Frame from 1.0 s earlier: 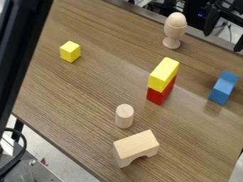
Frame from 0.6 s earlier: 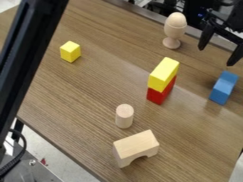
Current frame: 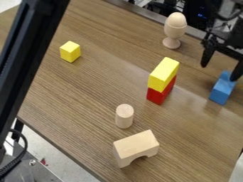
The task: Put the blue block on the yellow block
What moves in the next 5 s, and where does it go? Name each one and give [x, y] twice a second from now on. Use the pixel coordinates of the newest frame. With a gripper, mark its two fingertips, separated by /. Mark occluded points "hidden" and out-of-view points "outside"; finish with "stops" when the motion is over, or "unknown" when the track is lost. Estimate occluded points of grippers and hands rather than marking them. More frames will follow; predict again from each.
blue block: [224, 88] [224, 88] [224, 88] [224, 88] [222, 87] [217, 77] [211, 61] [203, 47] [183, 45] [173, 49] [171, 59]
black robot gripper: [203, 66]/[232, 81] [207, 69]/[236, 82] [210, 70]/[239, 84] [209, 75]/[238, 88] [209, 80]/[234, 91] [207, 72]/[228, 83] [200, 55]/[223, 66] [191, 41]/[215, 53] [173, 39]/[195, 51] [162, 44]/[184, 56] [160, 56]/[182, 65]

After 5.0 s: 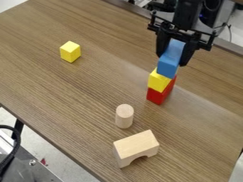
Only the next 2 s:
black robot gripper: [160, 56]/[182, 65] [158, 57]/[179, 66] [156, 55]/[177, 65] stops

